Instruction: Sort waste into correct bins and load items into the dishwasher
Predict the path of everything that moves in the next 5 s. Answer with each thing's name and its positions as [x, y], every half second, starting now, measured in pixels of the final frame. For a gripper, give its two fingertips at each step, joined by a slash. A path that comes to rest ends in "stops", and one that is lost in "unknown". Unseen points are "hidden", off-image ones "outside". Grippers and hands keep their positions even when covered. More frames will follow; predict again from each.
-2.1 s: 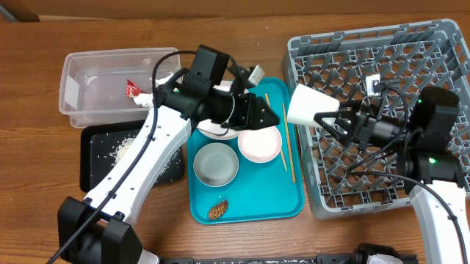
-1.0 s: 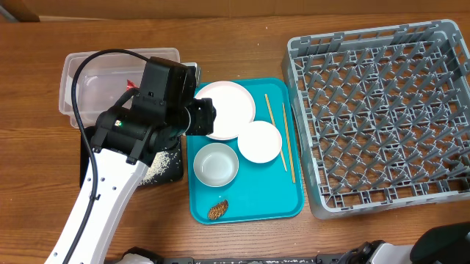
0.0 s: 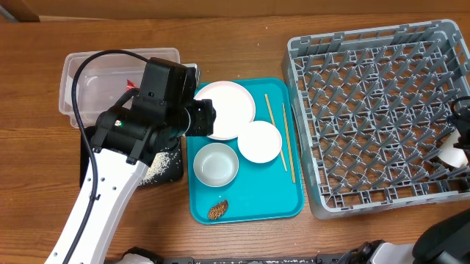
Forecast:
grey dishwasher rack: [383, 118] [383, 118] [383, 118] [383, 118] [385, 116] [390, 110] [393, 108] stops
robot's left gripper: [193, 114]/[215, 114] [193, 115]/[215, 115] [192, 116]/[215, 116] [192, 116]/[215, 116] [192, 116]/[215, 116] [192, 116]/[215, 116] [192, 116]/[215, 116] [188, 122]/[214, 121] [205, 179]/[231, 185] [210, 199]/[234, 210] [207, 209]/[224, 215]
robot's right gripper: [450, 120]/[466, 147] [348, 127]/[364, 134] [314, 157]/[329, 159] [313, 168]/[319, 169] [310, 157]/[312, 157] [312, 143]/[314, 143] [315, 141]/[327, 141] [309, 126]/[323, 127] [333, 124]/[355, 127] [339, 125]/[361, 129] [339, 125]/[361, 129]

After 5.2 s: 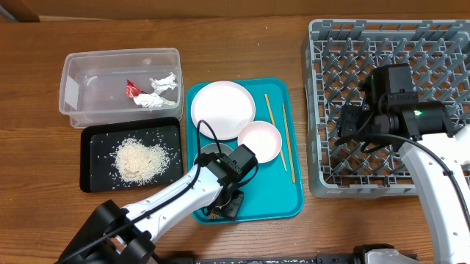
brown food scrap: [218, 210] [218, 210] [217, 211] hidden [131, 153] [120, 169] [123, 173] [123, 172] [123, 170] [123, 167] [121, 163]
clear plastic bin: [121, 87] [121, 87] [121, 87] [121, 87] [121, 87] [121, 87] [121, 87] [121, 85] [121, 82] [121, 78] [121, 77]
black tray with rice: [131, 155] [131, 155] [131, 155] [131, 155] [131, 155] [131, 155] [131, 155] [131, 154] [131, 151] [131, 148] [131, 143]
robot's left gripper: [211, 206]/[231, 213] [216, 206]/[231, 210] [218, 209]/[224, 210] [215, 164]/[220, 165] [132, 146]/[135, 144] [116, 163]/[122, 159] [104, 158]/[122, 146] [125, 148]/[125, 148] [130, 138]/[130, 138] [134, 131]/[134, 131] [126, 116]/[126, 116]

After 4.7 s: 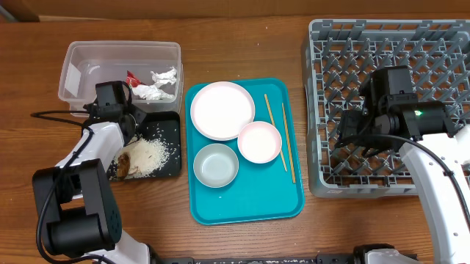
pink bowl: [259, 142] [259, 142] [259, 142] [259, 142] [259, 142] [259, 142] [259, 142] [259, 142] [259, 148] [275, 97] [374, 27]
robot's left gripper: [132, 120]/[132, 120] [121, 118]/[121, 118] [117, 124]/[123, 117] [131, 167]/[168, 153] [120, 171]/[158, 156] [105, 175]/[142, 157] stops
robot's right gripper: [339, 131]/[362, 136] [339, 131]/[362, 136] [332, 122]/[365, 128] [283, 131]/[311, 126] [279, 139]/[304, 137] [280, 139]/[304, 138] [273, 142]/[294, 142] [272, 145]/[289, 146] [281, 148]/[281, 148] [297, 103]/[297, 103] [407, 34]/[407, 34]

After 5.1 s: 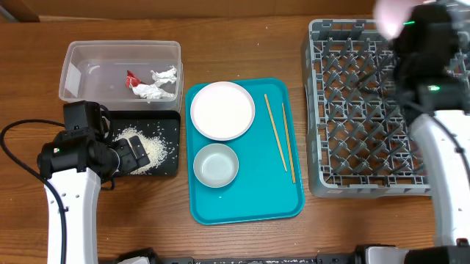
pink bowl: [398, 12] hidden hidden [448, 79] [440, 86] [426, 98] [421, 103] stops
pale grey bowl: [216, 165] [216, 165] [216, 165] [216, 165] [216, 165] [216, 165] [216, 165] [216, 165] [216, 165] [220, 166] [231, 166]
robot's right gripper: [446, 26]/[447, 27] outside outside [459, 95]/[459, 95] [433, 78]/[461, 86] [334, 92]/[361, 96] [266, 137]/[290, 132] [239, 165]/[260, 158] [236, 163]/[253, 160] [243, 163]/[253, 162] [253, 165]/[257, 164]

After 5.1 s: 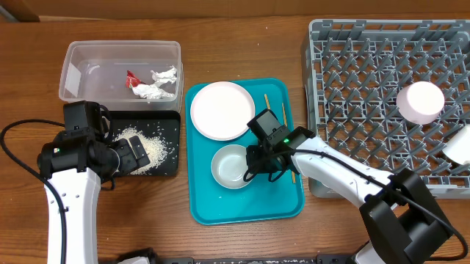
pale grey bowl: [234, 166] [258, 111] [351, 42] [435, 30] [448, 54] [441, 65] [439, 65] stops
robot's right gripper: [254, 165]/[256, 165] [274, 134]/[274, 134] [385, 35]/[385, 35] outside [449, 64]/[453, 64] [424, 66]/[429, 67] [426, 42]/[445, 48] outside outside [464, 81]/[465, 83] outside

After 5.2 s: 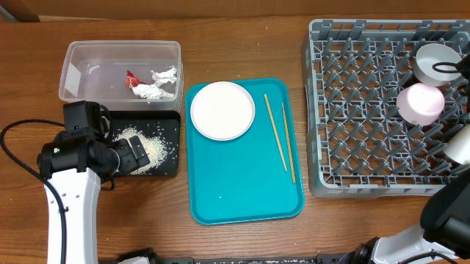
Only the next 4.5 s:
pale grey bowl: [437, 65] [438, 65] [438, 65] [438, 65] [437, 64] [439, 62] [446, 53] hidden hidden [428, 59]
robot's right gripper: outside outside [464, 70]/outside [460, 75]/[469, 85] [450, 82]/[457, 90] [453, 81]/[453, 81] [468, 61]/[468, 61] outside [433, 69]/[433, 69] [444, 65]/[445, 65]

